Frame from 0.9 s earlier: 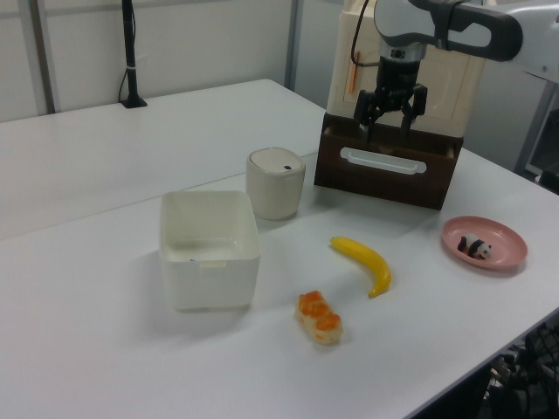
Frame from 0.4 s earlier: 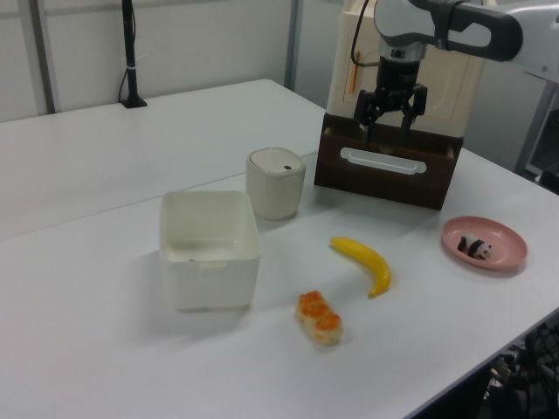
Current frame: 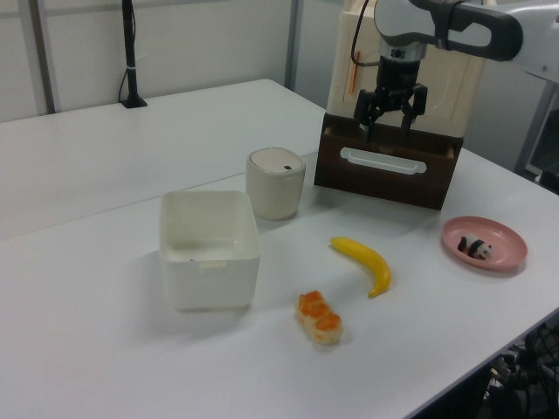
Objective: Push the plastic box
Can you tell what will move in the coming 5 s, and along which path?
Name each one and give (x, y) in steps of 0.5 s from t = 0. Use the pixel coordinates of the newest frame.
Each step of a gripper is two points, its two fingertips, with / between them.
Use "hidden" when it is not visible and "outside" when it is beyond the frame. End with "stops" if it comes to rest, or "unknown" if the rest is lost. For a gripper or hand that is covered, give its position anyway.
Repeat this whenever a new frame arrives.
white plastic box: (210, 249) (210, 249) (210, 249) (210, 249) (210, 249) (210, 249) (210, 249) (210, 249) (209, 249) (201, 249) (180, 250)
gripper: (404, 136)/(368, 141) (404, 136)/(368, 141) (402, 136)/(369, 143) (402, 137)/(369, 144) (393, 143)/(362, 151) (310, 171)/(286, 182) (293, 185)/(294, 204) (292, 200)/(297, 220) (288, 206)/(293, 226) (258, 224)/(259, 248) (243, 229)/(236, 253)

